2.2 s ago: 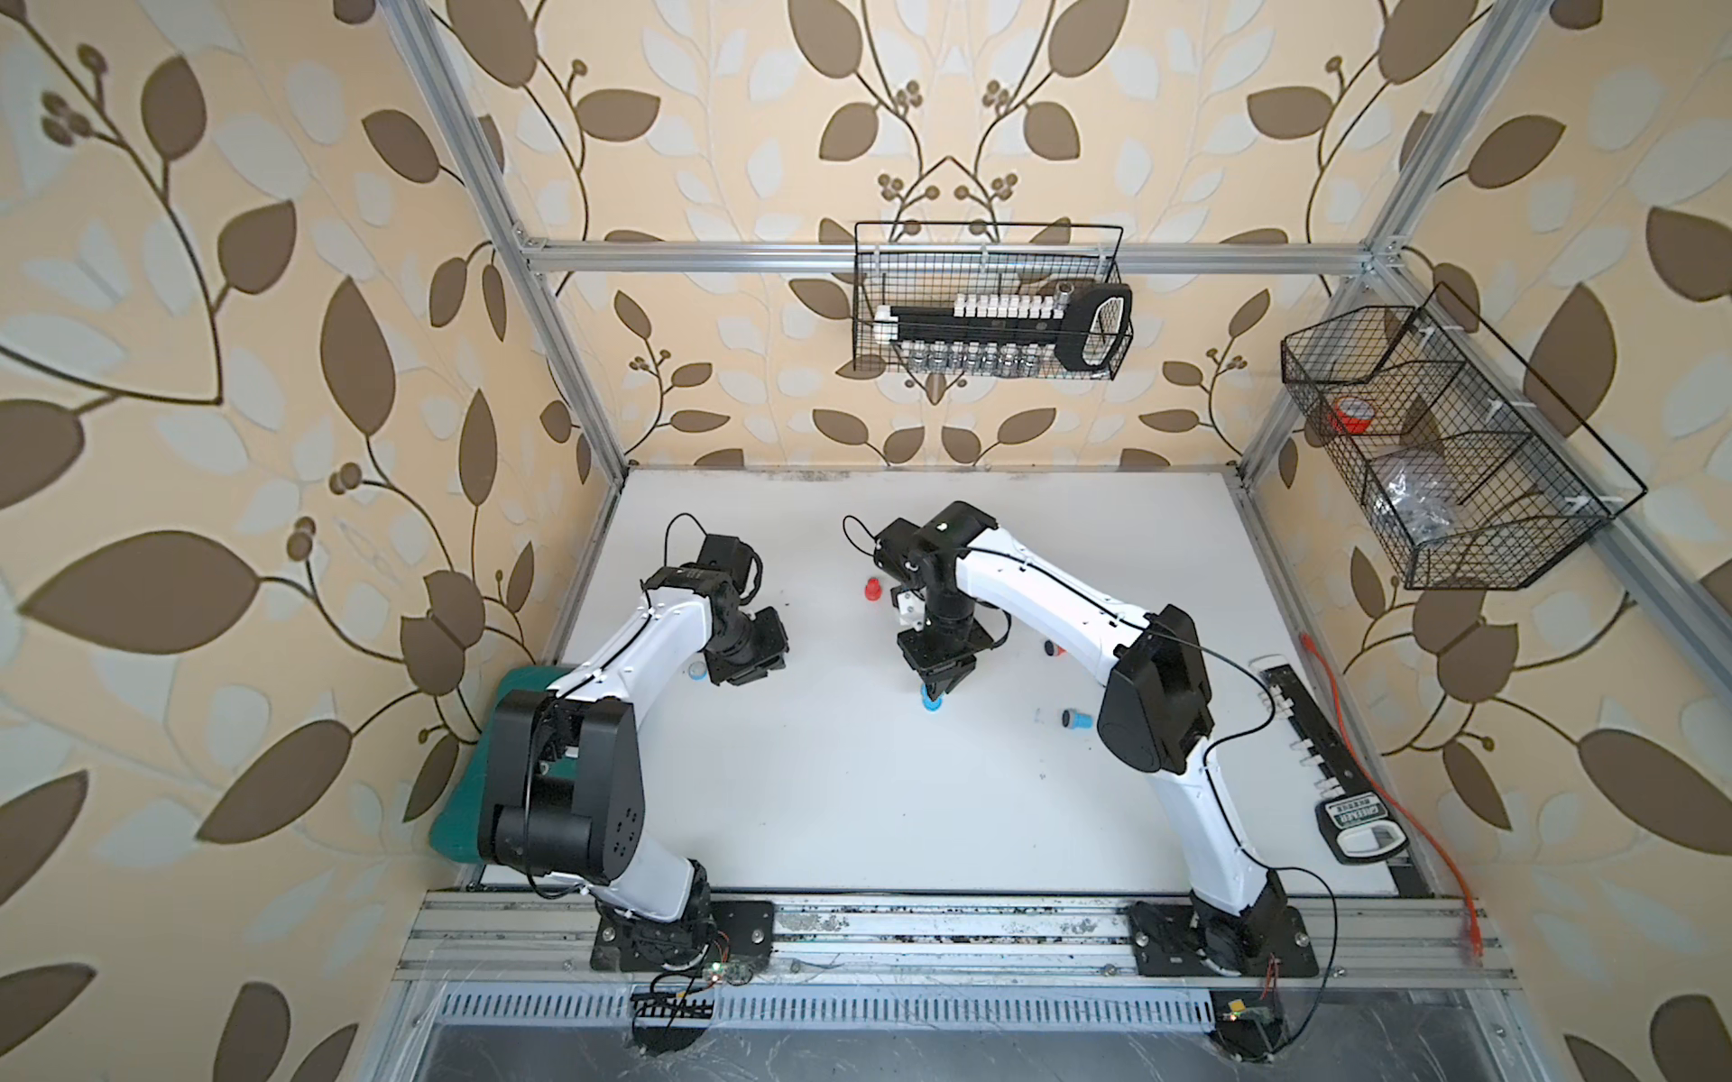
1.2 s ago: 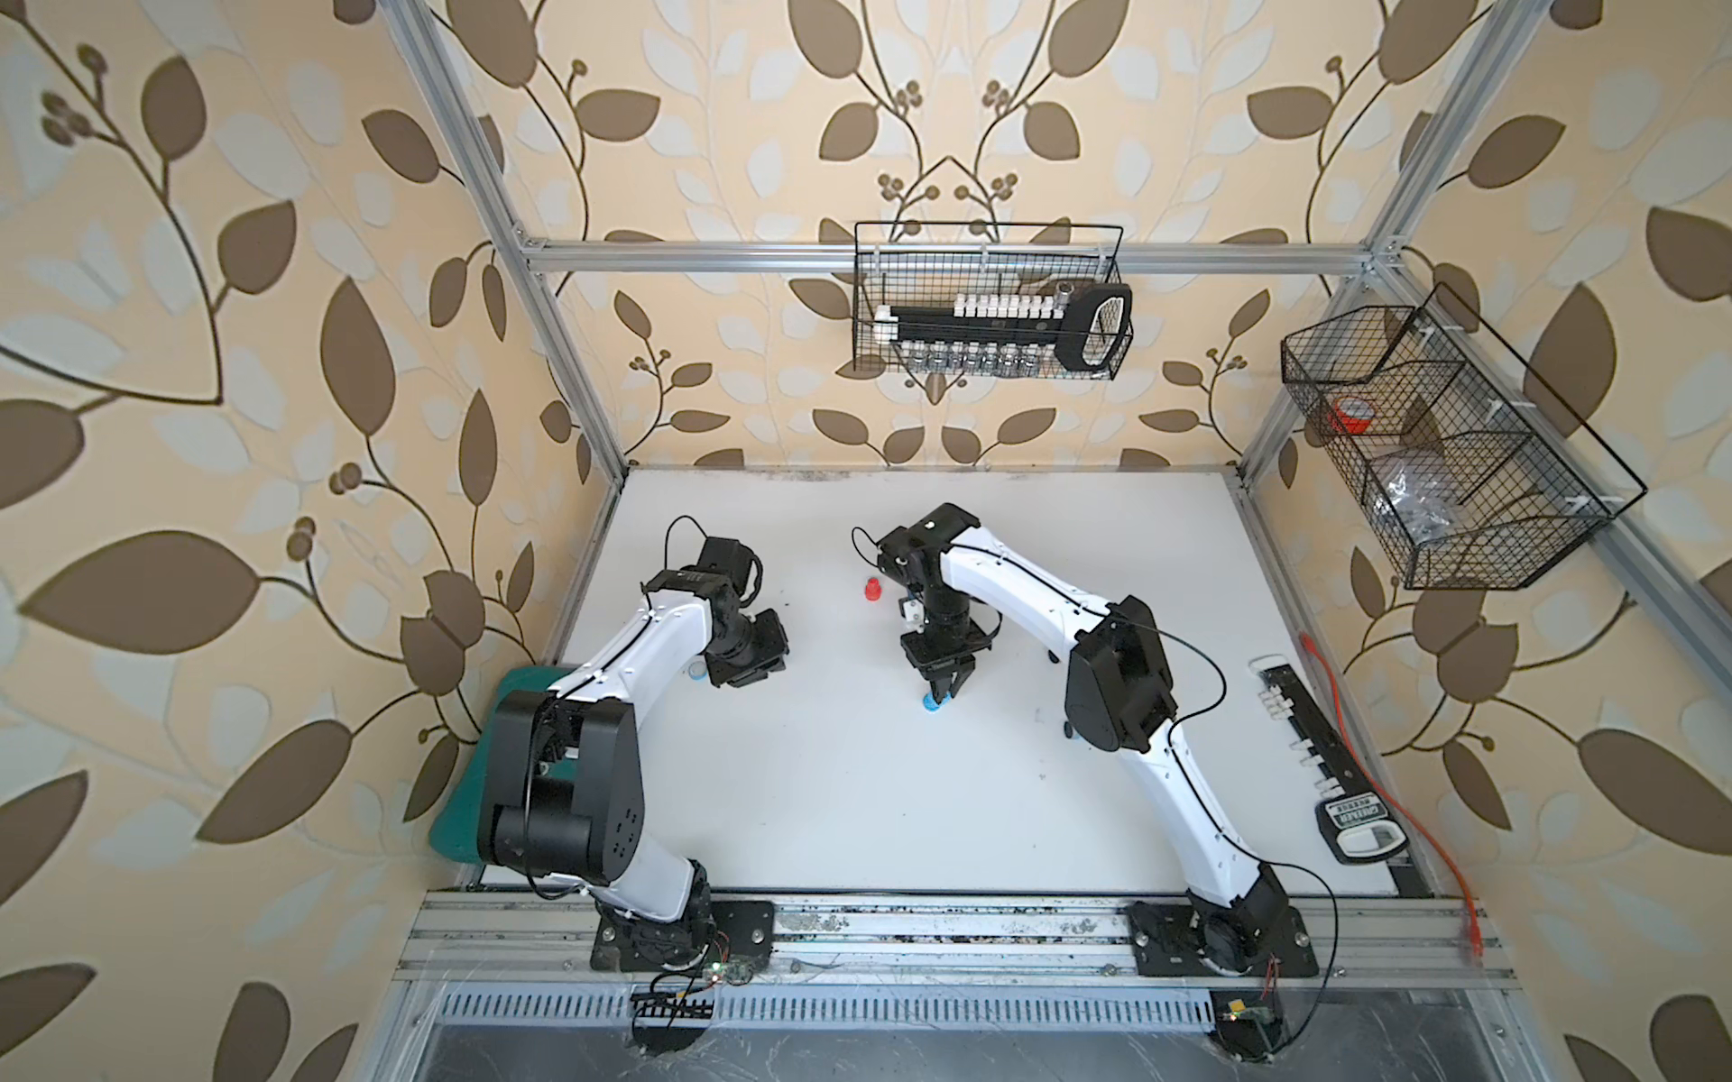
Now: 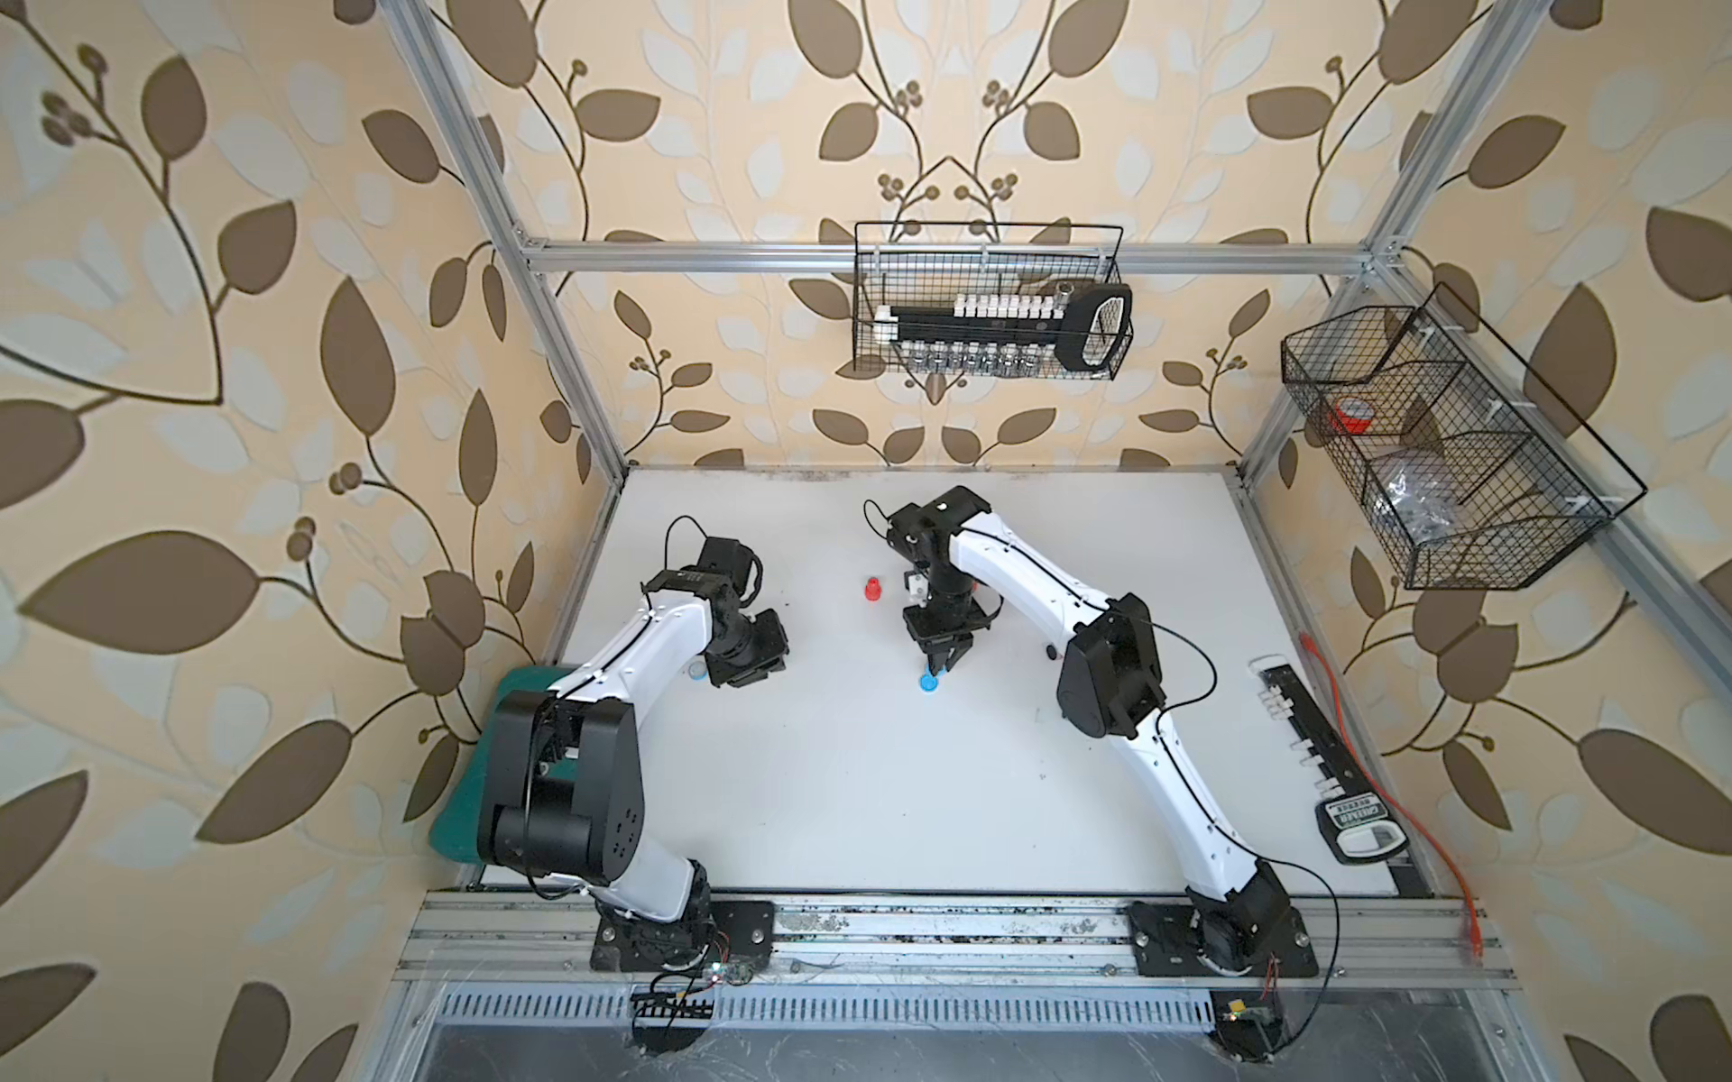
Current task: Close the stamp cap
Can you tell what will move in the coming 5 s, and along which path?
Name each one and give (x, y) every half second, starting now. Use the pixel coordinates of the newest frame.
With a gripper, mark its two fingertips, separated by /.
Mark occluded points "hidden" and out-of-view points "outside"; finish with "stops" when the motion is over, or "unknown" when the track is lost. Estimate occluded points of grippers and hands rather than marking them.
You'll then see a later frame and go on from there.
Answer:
blue stamp: (939, 663) (935, 668) (932, 674) (936, 679) (946, 685) (965, 701) (994, 726) stops
blue stamp cap: (928, 682) (928, 682) (928, 682) (934, 685) (945, 690) (964, 706) (991, 731) stops
robot's right gripper: (937, 672)/(943, 670) (934, 675)/(939, 674) (933, 681)/(938, 680) (937, 690)/(943, 688) (941, 692)/(947, 691) (970, 698)/(976, 696) (1000, 735)/(1005, 733) (990, 738)/(996, 736) (981, 734)/(999, 728) (968, 657)/(992, 649) (1075, 620)/(1086, 621)

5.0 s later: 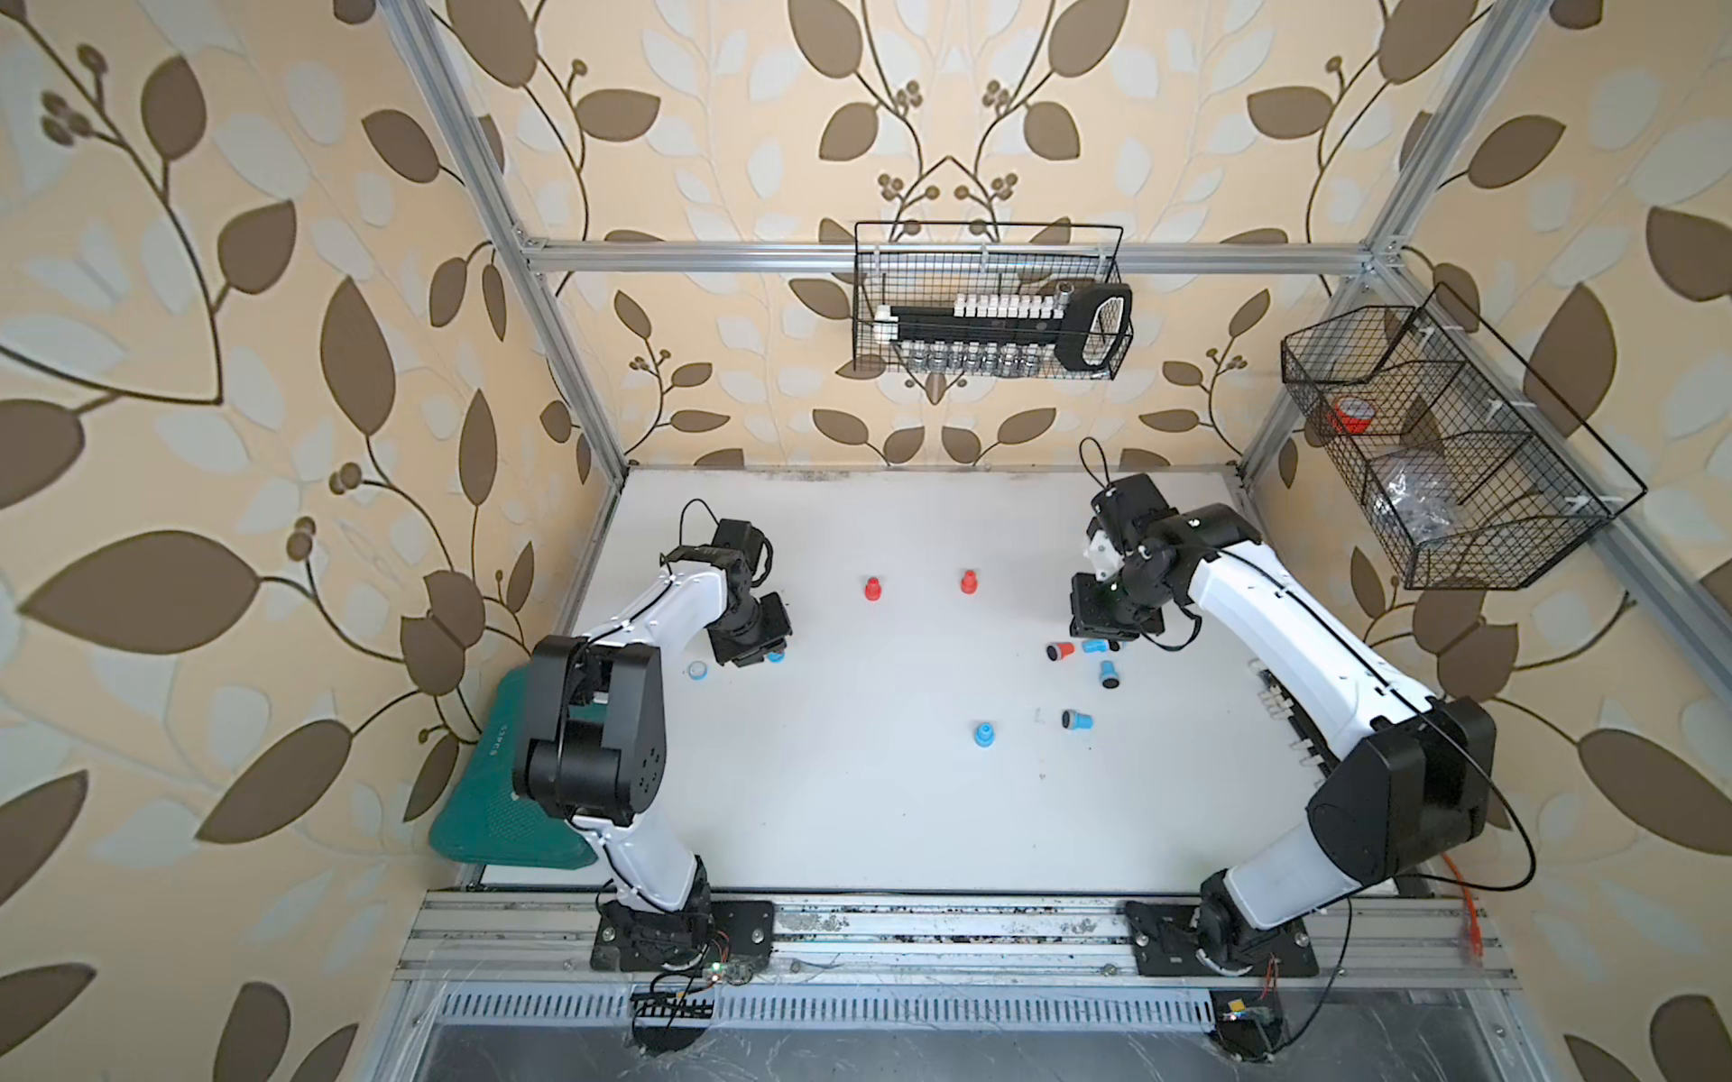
blue stamp cap: (777, 652) (777, 652) (801, 692) (820, 695) (818, 693) (817, 692) (817, 692) (819, 693) (844, 696) (923, 698) (923, 698)
robot's left gripper: (762, 657)/(779, 649) (769, 651)/(784, 645) (785, 650)/(800, 645) (796, 666)/(811, 661) (813, 678)/(828, 673) (826, 683)/(842, 679) (826, 685)/(841, 681) (821, 696)/(836, 692) (849, 706)/(864, 704) (924, 701)/(939, 700) (924, 699)/(940, 699)
robot's right gripper: (1075, 631)/(1086, 632) (1086, 650)/(1094, 650) (1085, 652)/(1092, 652) (1090, 654)/(1095, 654) (1091, 653)/(1096, 653) (1093, 651)/(1099, 651) (1096, 660)/(1102, 660) (1098, 666)/(1104, 666) (1093, 693)/(1119, 693) (1090, 711)/(1115, 706) (1077, 722)/(1099, 711)

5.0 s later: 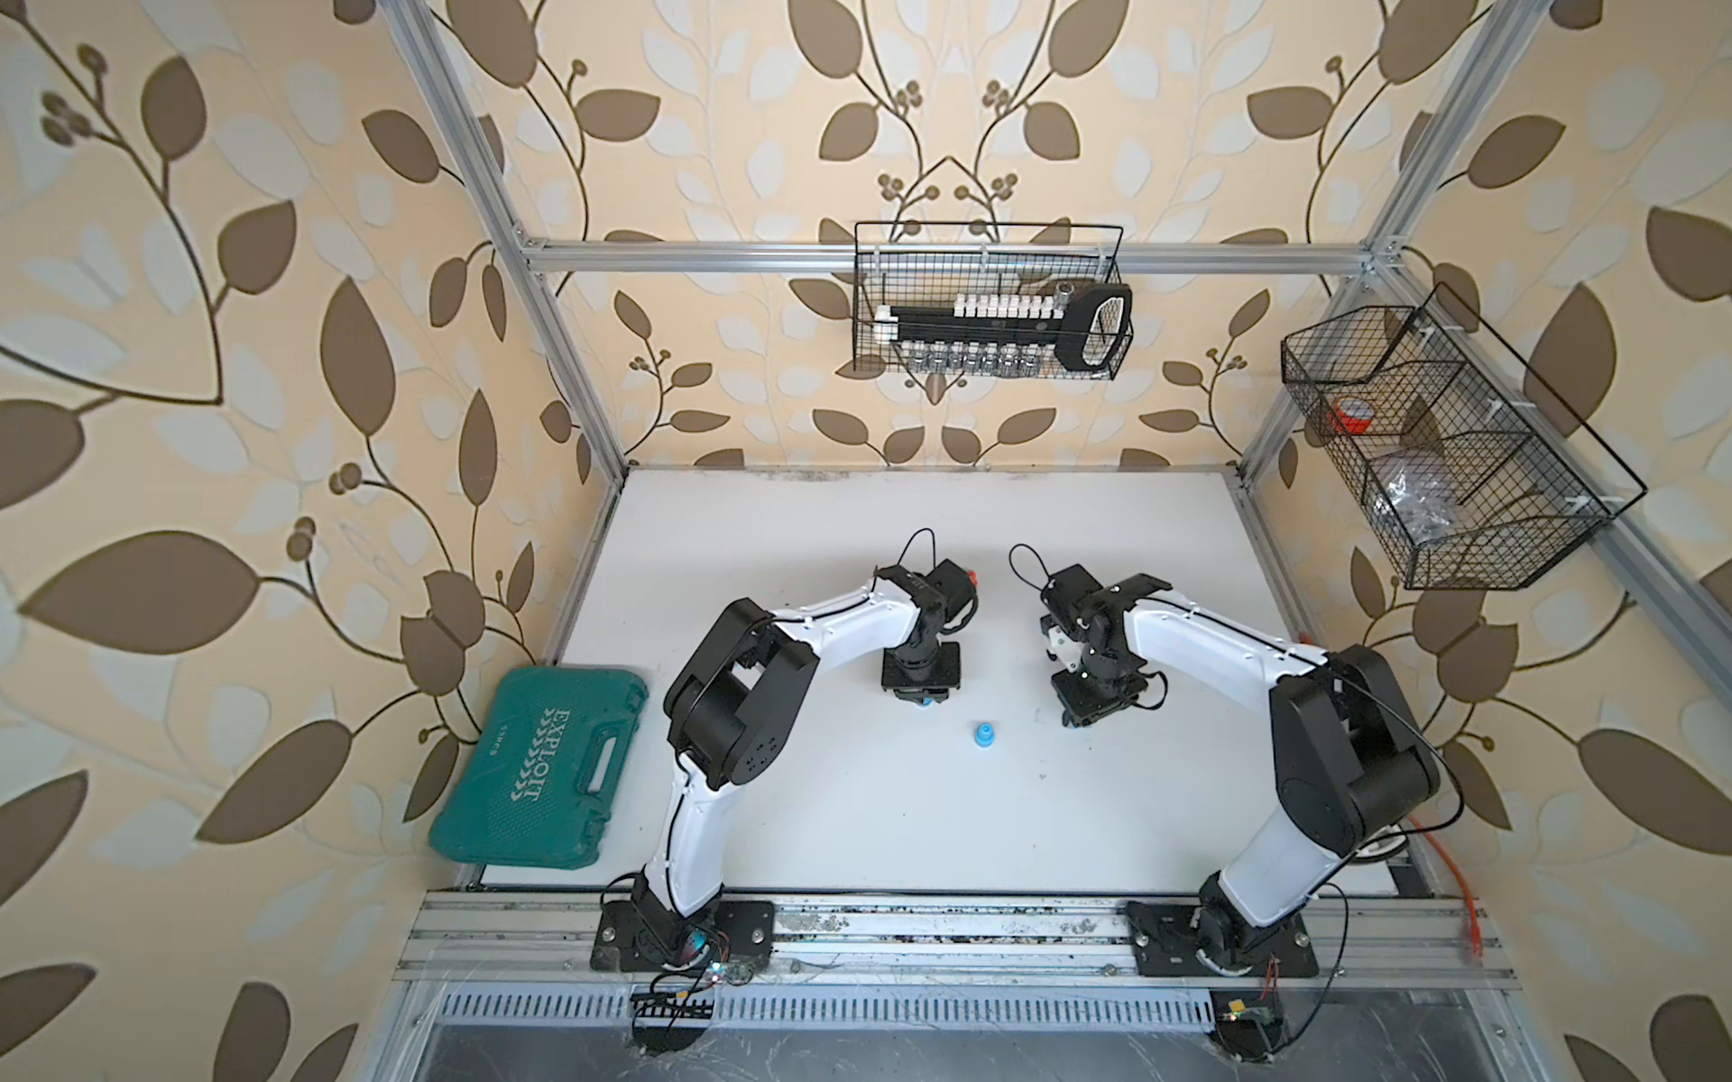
blue stamp: (1077, 720) hidden hidden hidden (912, 690) (920, 664) (924, 647) (917, 662) (915, 669) (912, 670) (898, 668)
robot's left gripper: (924, 699)/(940, 699) (923, 680)/(938, 680) (922, 670)/(937, 669) (895, 634)/(910, 632) (816, 618)/(831, 613) (806, 624)/(821, 618) stops
robot's right gripper: (1077, 722)/(1099, 711) (1073, 734)/(1093, 722) (1075, 730)/(1080, 727) (1013, 650)/(1018, 648) (908, 690)/(912, 694) (894, 653)/(896, 658) (915, 645)/(917, 651) (911, 667)/(913, 673) stops

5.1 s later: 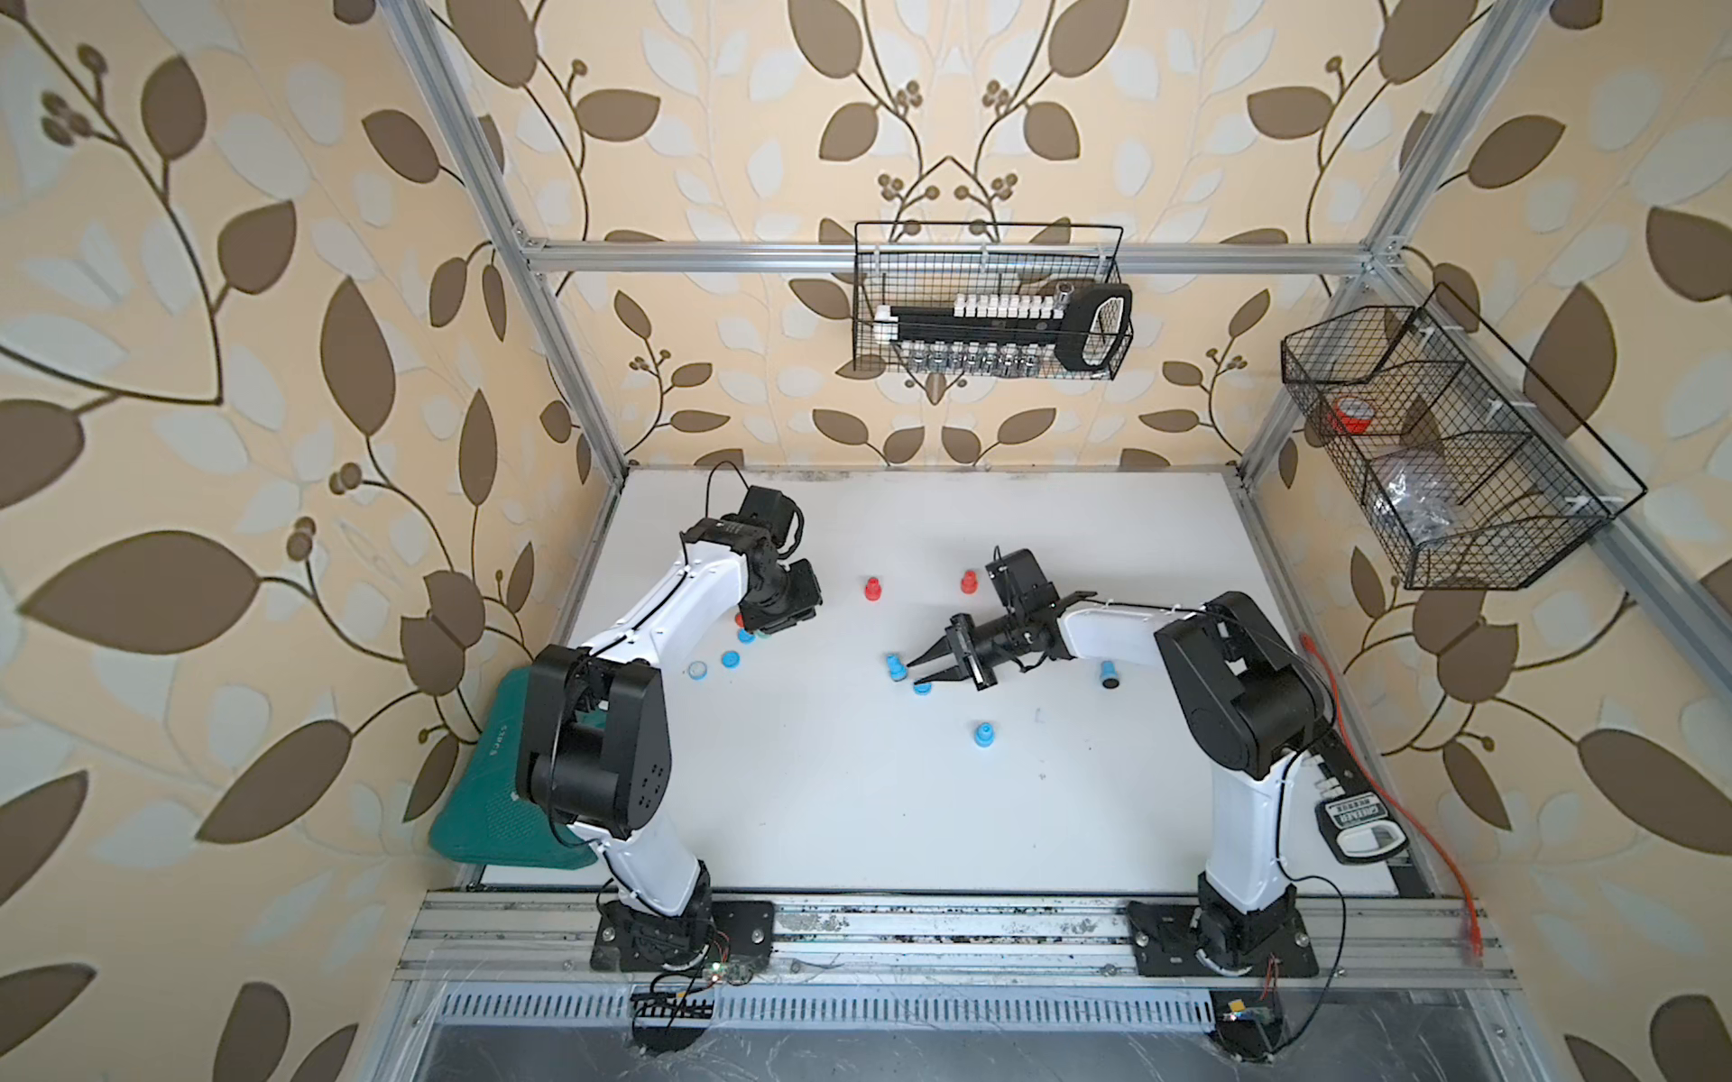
robot's right gripper: (912, 670)/(916, 682) (923, 633)/(930, 644) (899, 630)/(935, 624) (903, 663)/(933, 653) (891, 665)/(919, 656) (890, 663)/(913, 657) (890, 667)/(908, 662) (895, 666)/(902, 664) (911, 647)/(918, 646) (927, 681)/(934, 679) (921, 674)/(927, 672)

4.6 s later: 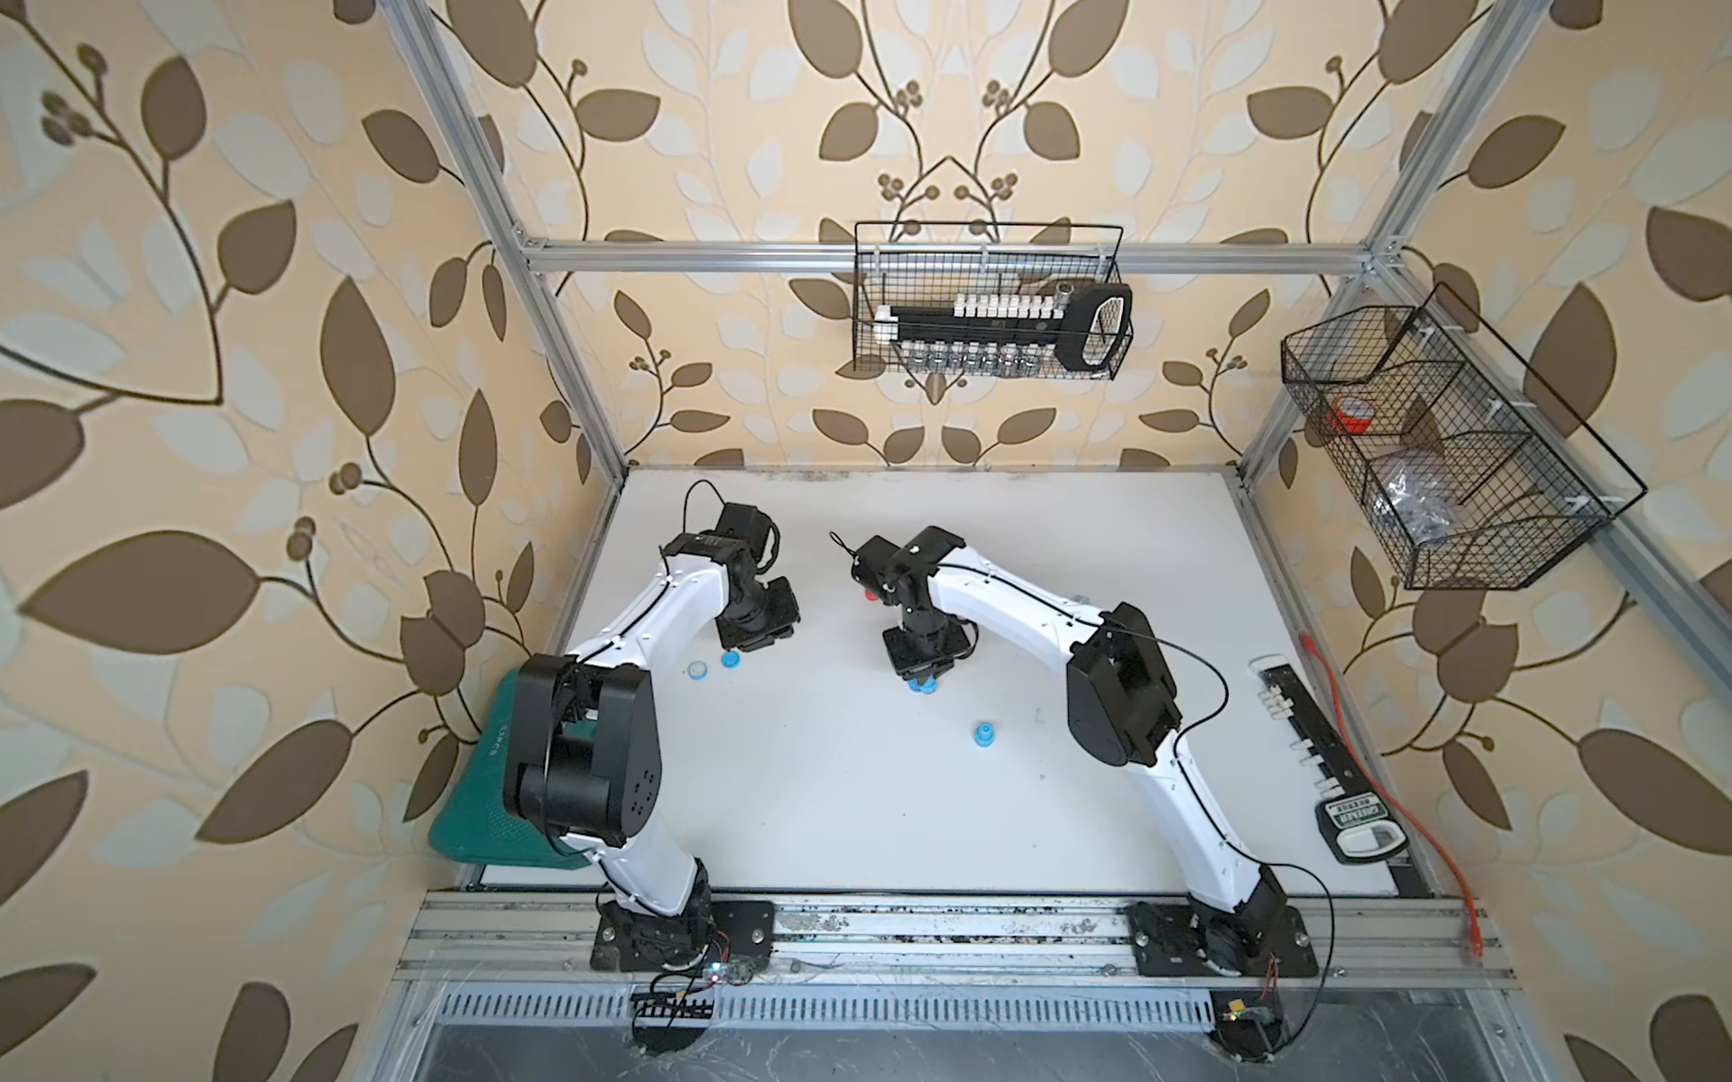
blue stamp: (928, 682) (922, 675) (916, 669) (917, 675) (917, 676) (920, 681) (923, 687) (935, 675) (948, 661) (961, 644) (961, 644)
blue stamp cap: (917, 682) (917, 682) (917, 682) (917, 682) (917, 682) (920, 685) (923, 690) (935, 678) (948, 664) (961, 649) (961, 649)
robot's right gripper: (925, 679)/(931, 677) (919, 673)/(926, 671) (911, 661)/(917, 659) (914, 670)/(921, 668) (913, 672)/(920, 670) (916, 679)/(922, 678) (920, 684)/(926, 683) (920, 683)/(927, 682) (953, 651)/(959, 651) (952, 649)/(974, 645) (949, 601)/(980, 597)

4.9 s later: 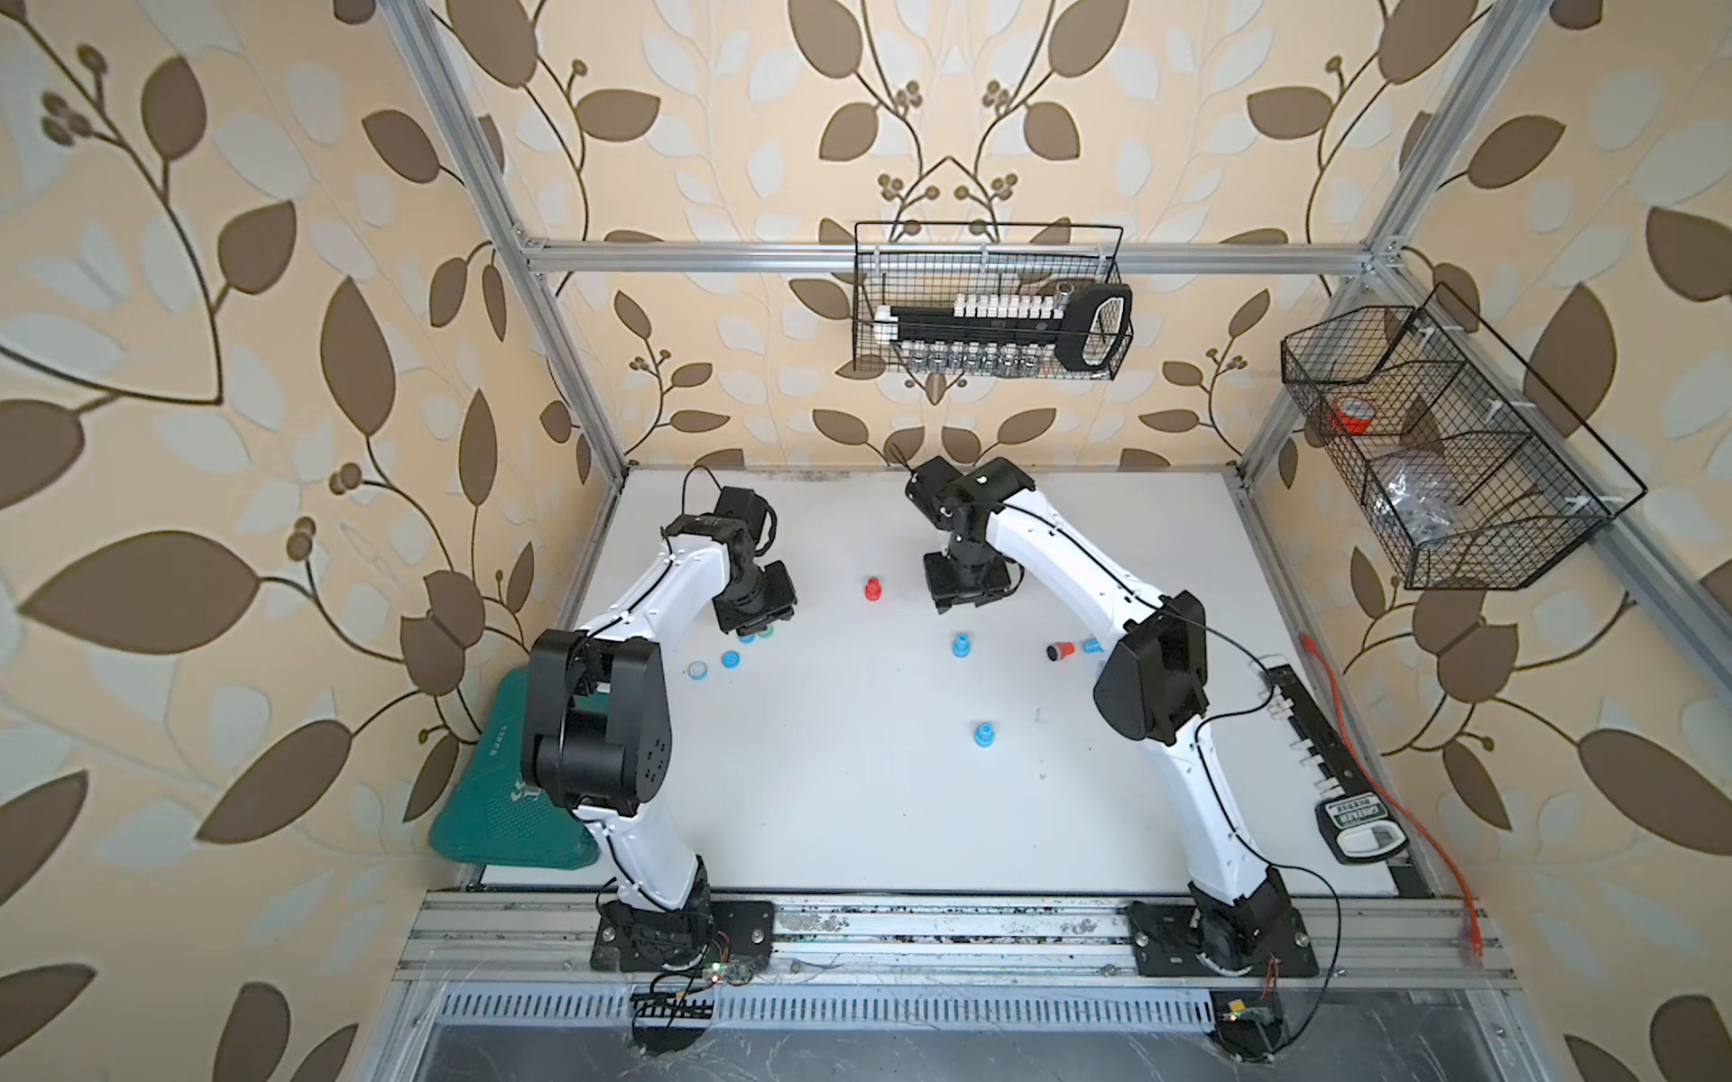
robot's left gripper: (765, 625)/(786, 616) (746, 625)/(764, 617) (737, 628)/(754, 620) (739, 634)/(756, 626) (741, 633)/(758, 625) (753, 641)/(770, 633) (770, 636)/(788, 628) (724, 584)/(764, 546) (655, 602)/(710, 559) (659, 655)/(721, 633) (677, 666)/(740, 652)
robot's right gripper: (944, 608)/(975, 603) (973, 603)/(1005, 601) (967, 602)/(999, 601) (964, 604)/(995, 603) (962, 607)/(992, 606) (961, 606)/(992, 605) (992, 582)/(1023, 584) (1130, 572)/(1180, 599) (1135, 617)/(1205, 628) (1109, 624)/(1174, 621) (1120, 613)/(1185, 615)

